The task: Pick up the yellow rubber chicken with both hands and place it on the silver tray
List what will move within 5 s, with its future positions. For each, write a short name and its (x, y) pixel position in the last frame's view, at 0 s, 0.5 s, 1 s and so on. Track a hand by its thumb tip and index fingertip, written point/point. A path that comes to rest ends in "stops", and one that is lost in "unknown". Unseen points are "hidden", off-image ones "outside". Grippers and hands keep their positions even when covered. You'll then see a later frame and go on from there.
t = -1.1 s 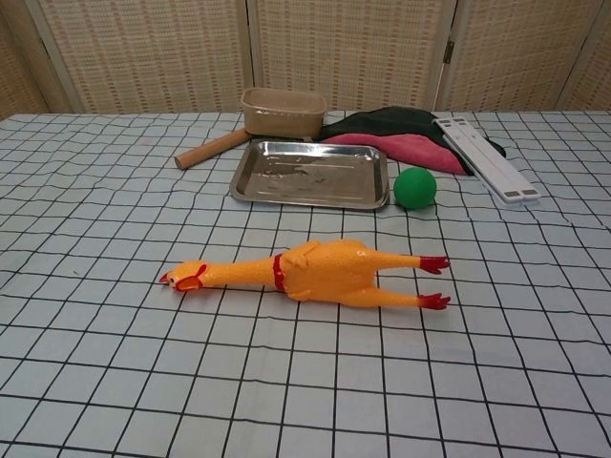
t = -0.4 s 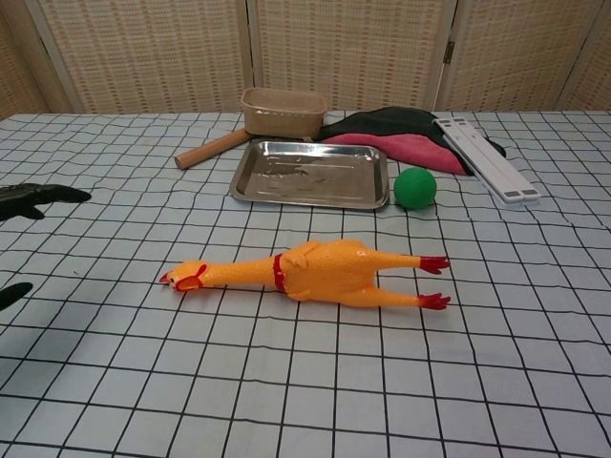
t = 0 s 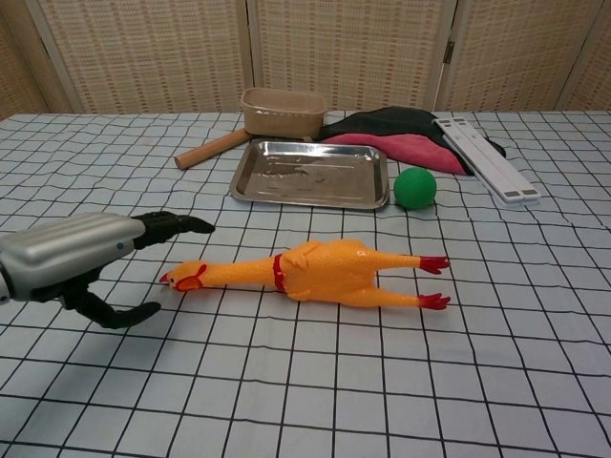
yellow rubber chicken: (317, 274) (317, 274) (320, 277) (313, 260) (300, 234) (302, 222) (302, 222) (309, 203) (309, 211) (303, 208) (304, 194)
left robot hand: (158, 305)/(213, 229) (224, 308)/(273, 240) (256, 283)/(284, 255) (250, 242)/(281, 225) (233, 227)/(262, 205) (232, 217)/(263, 192) (230, 207)/(264, 187) (234, 205)/(265, 179) (232, 203)/(260, 183) (226, 198)/(254, 179) (222, 193)/(249, 171)
right robot hand: outside outside outside outside (609, 243)/(580, 120) (445, 267)/(403, 143) (315, 266)/(304, 179) (309, 236)/(303, 162) (320, 239)/(311, 165) (321, 259)/(290, 148) (307, 211)/(289, 149)

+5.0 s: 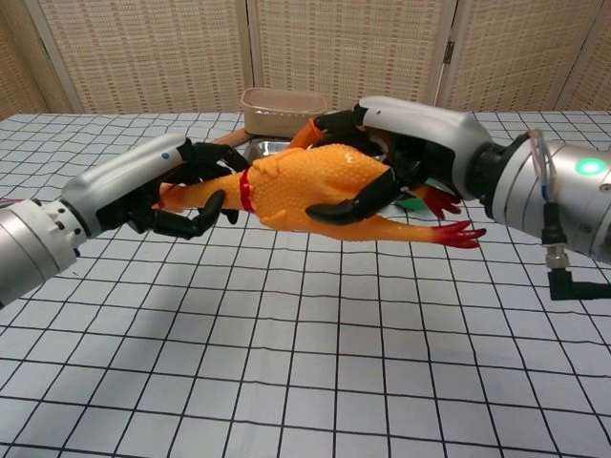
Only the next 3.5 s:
yellow rubber chicken: (304, 194) (301, 208) (275, 182) (305, 171) (323, 166) (322, 172) (323, 178) (323, 178)
left robot hand: (222, 193)/(249, 171) (223, 196)/(250, 179) (202, 179)/(225, 165) (243, 164)/(258, 152) (271, 163)/(280, 151) (275, 141)/(282, 100) (266, 114)/(275, 64) (105, 146)/(138, 79)
right robot hand: (307, 211)/(289, 149) (323, 231)/(302, 160) (392, 202)/(344, 66) (568, 211)/(504, 66) (604, 222)/(545, 106) (609, 229)/(559, 119) (609, 218)/(554, 107) (609, 229)/(596, 117)

